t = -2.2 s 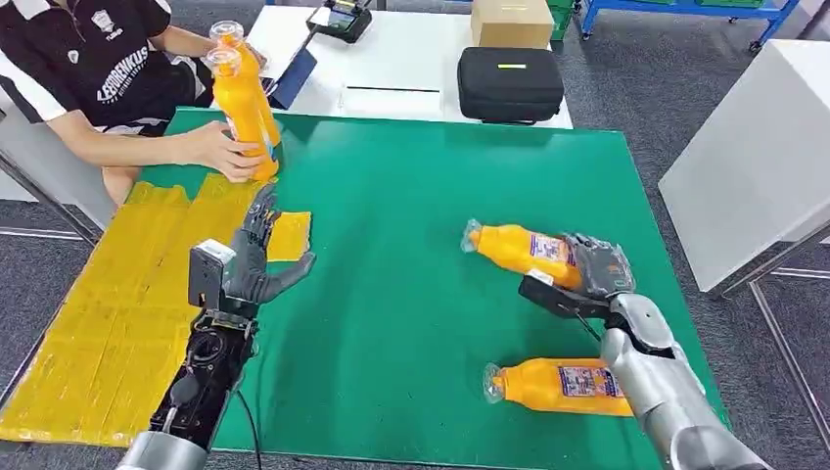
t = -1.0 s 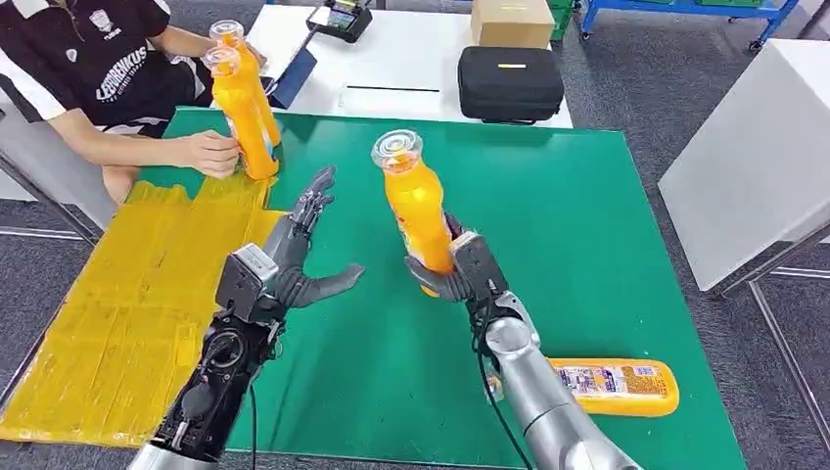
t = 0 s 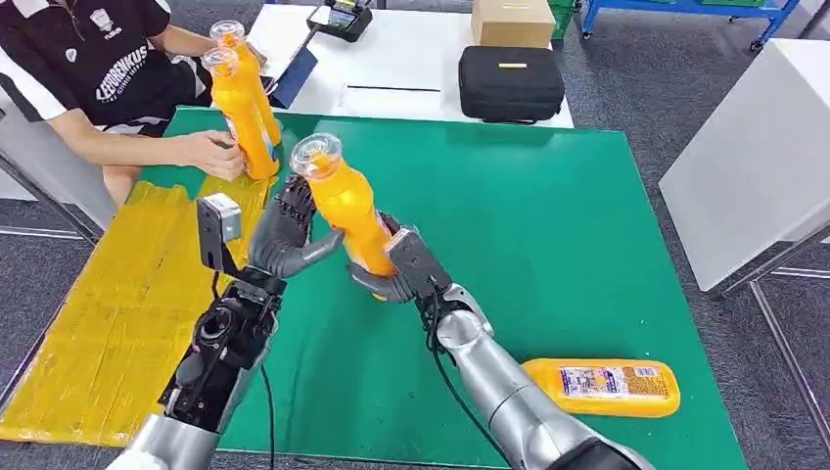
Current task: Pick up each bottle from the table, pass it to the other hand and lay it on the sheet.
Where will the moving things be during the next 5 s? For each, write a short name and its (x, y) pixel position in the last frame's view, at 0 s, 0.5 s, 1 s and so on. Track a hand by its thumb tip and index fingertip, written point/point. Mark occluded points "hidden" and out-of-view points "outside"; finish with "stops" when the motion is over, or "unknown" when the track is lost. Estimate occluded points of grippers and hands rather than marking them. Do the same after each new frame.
orange juice bottle: (349, 219) (342, 229) (342, 239) (357, 247) (359, 261) (355, 261) (349, 259) (320, 244) (230, 224) (176, 223) (200, 267)
left robot hand: (342, 232)/(306, 174) (326, 227)/(294, 174) (324, 226)/(288, 158) (349, 232)/(303, 157) (386, 251)/(340, 204) (382, 250)/(352, 207) (375, 247)/(356, 204) (344, 229)/(321, 190) (261, 208)/(220, 178) (237, 222)/(207, 170) (249, 277)/(257, 234)
right robot hand: (349, 266)/(381, 214) (341, 273)/(373, 225) (335, 287)/(371, 241) (341, 295)/(379, 254) (345, 305)/(385, 265) (346, 305)/(386, 262) (343, 305)/(380, 258) (343, 293)/(375, 235) (362, 271)/(397, 194) (390, 261)/(429, 177) (386, 274)/(437, 177)
human hand on the left: (233, 138)/(243, 152) (232, 138)/(239, 149) (232, 136)/(239, 144) (233, 138)/(240, 145) (232, 138)/(239, 145) (232, 138)/(238, 148) (231, 137)/(237, 148) (228, 135)/(234, 146) (225, 129)/(233, 143) stops

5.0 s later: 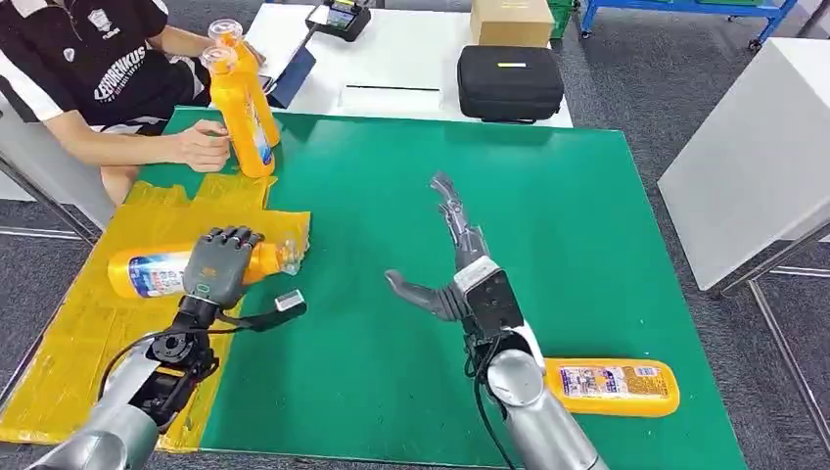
orange juice bottle: (200, 267) (206, 292) (242, 269) (263, 257) (263, 263) (263, 269) (243, 256) (192, 214) (172, 199) (173, 201) (140, 174)
left robot hand: (249, 277)/(257, 234) (257, 305)/(266, 264) (271, 288)/(285, 255) (282, 272)/(287, 235) (285, 258)/(265, 197) (288, 245)/(244, 158) (297, 238)/(239, 138) (312, 241)/(260, 146) (317, 242)/(268, 150) stops
right robot hand: (386, 274)/(437, 177) (386, 278)/(436, 180) (387, 278)/(437, 181) (401, 290)/(442, 195) (434, 320)/(453, 228) (467, 350)/(463, 261) (512, 372)/(500, 286) (577, 383)/(575, 299) (600, 379)/(606, 298) (596, 367)/(607, 288) (584, 330)/(624, 249)
human hand on the left: (224, 126)/(230, 140) (219, 129)/(220, 138) (222, 167)/(214, 184) (221, 195)/(208, 216) (216, 206)/(203, 228) (211, 217)/(198, 240) (188, 210)/(176, 240) (139, 177)/(128, 224) (127, 161)/(120, 210) (139, 157)/(139, 197) (165, 123)/(200, 153)

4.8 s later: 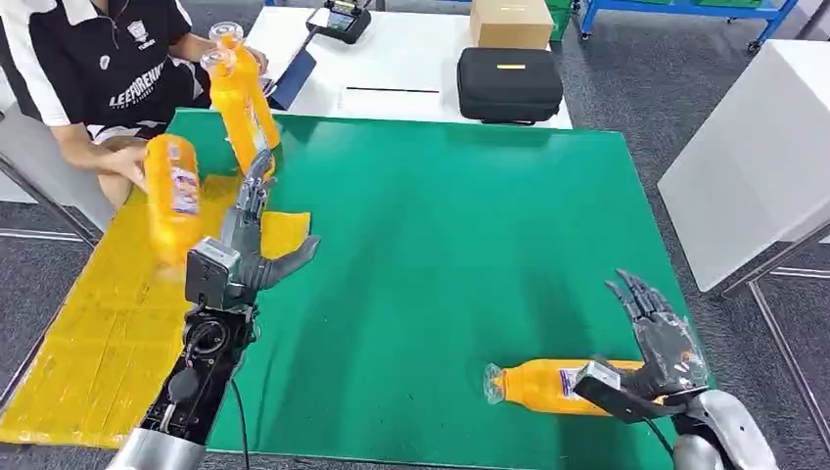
orange juice bottle: (174, 203) (153, 133) (176, 101) (193, 98) (200, 99) stops
orange juice bottle: (586, 387) (586, 387) (586, 387) (586, 387) (589, 385) (592, 379) (592, 370) (595, 356) (547, 314) (511, 240) (447, 214)
left robot hand: (316, 239)/(268, 152) (316, 235)/(268, 150) (314, 231)/(267, 149) (313, 229)/(266, 149) (311, 230)/(264, 152) (308, 231)/(261, 155) (307, 234)/(259, 159) (307, 236)/(259, 162) (316, 248)/(272, 177) (364, 273)/(333, 188) (385, 270)/(361, 182)
right robot hand: (593, 360)/(607, 282) (556, 348)/(584, 264) (545, 393)/(550, 306) (558, 412)/(554, 328) (573, 408)/(570, 332) (586, 404)/(584, 333) (592, 396)/(594, 328) (597, 387)/(599, 330) (560, 348)/(564, 290) (499, 282)/(536, 234) (437, 260)/(476, 210)
human hand on the left: (147, 154)/(150, 190) (183, 129)/(208, 154) (202, 135)/(219, 155) (207, 136)/(223, 156) (204, 133)/(221, 159) (187, 140)/(200, 162) (169, 152)/(176, 160) (170, 148)/(178, 156) (172, 81)/(185, 100) (189, 104)/(202, 116) (189, 104)/(202, 116)
human hand on the right: (248, 60)/(263, 71) (248, 60)/(265, 70) (248, 60)/(264, 72) (247, 60)/(263, 71) (246, 60)/(262, 68) (246, 60)/(263, 67) (246, 59)/(263, 67) (245, 58)/(261, 66) (197, 44)/(204, 29) outside outside

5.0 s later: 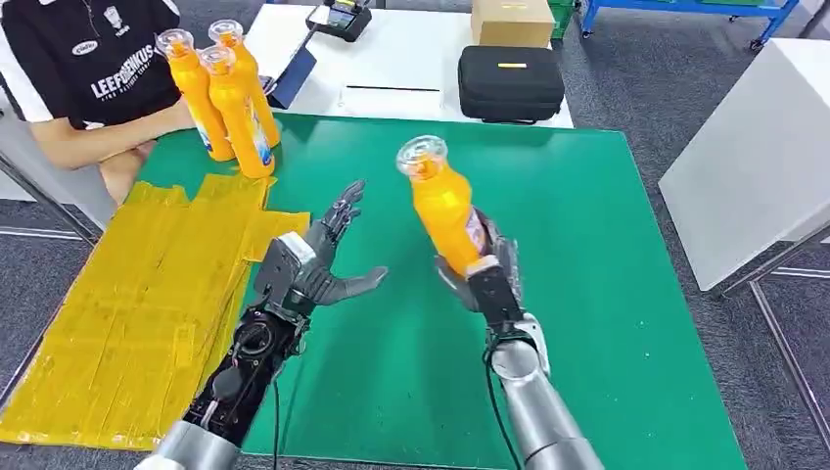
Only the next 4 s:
orange juice bottle: (447, 214) (397, 225) (346, 236) (341, 235) (340, 232) (313, 230) (286, 228) (259, 226) (252, 252)
left robot hand: (385, 270)/(361, 182) (382, 265)/(364, 186) (379, 260)/(367, 190) (373, 254)/(373, 210) (372, 249)/(367, 221) (343, 249)/(334, 212) (314, 249)/(301, 203) (285, 249)/(268, 193) (271, 267)/(268, 219)
right robot hand: (437, 260)/(476, 210) (392, 274)/(425, 218) (348, 288)/(373, 226) (344, 287)/(371, 229) (337, 291)/(368, 229) (354, 283)/(396, 211) (372, 276)/(424, 193) (389, 269)/(453, 175) (384, 270)/(446, 174)
human hand on the right: outside outside outside (172, 70)/(179, 86) (161, 86)/(171, 90) stops

